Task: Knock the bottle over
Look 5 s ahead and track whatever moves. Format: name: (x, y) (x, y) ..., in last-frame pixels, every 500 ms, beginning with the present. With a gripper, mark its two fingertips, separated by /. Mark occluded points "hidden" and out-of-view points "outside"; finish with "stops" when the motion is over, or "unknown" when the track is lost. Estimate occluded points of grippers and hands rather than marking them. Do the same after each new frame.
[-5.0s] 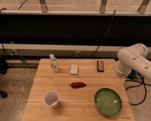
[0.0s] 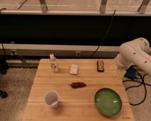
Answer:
robot's right gripper: (117, 79)/(113, 63) (117, 79)/(114, 62) (117, 78)/(114, 61) (117, 77)/(114, 60) (117, 76)/(114, 59) (117, 75)/(114, 59) (117, 74)/(114, 58) (116, 74)/(113, 57) (113, 70)/(111, 61) (101, 64)/(101, 63) (91, 62)/(90, 61)

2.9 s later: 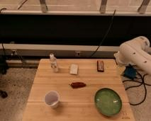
robot's right gripper: (117, 75)/(114, 58) (116, 74)/(113, 57) (114, 71)/(112, 60) (103, 65)/(103, 63) (92, 62)/(92, 61) (84, 62)/(84, 61) (76, 62)/(76, 61) (68, 60)/(68, 59) (61, 60)/(61, 59) (55, 59)/(54, 59) (51, 58)/(50, 57)

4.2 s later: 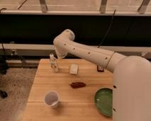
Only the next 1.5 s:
small white bottle: (54, 64) (54, 64) (50, 64) (46, 65)
robot's right gripper: (59, 60)/(58, 59) (53, 59)/(53, 58) (49, 58)/(49, 57) (45, 55)/(45, 54)

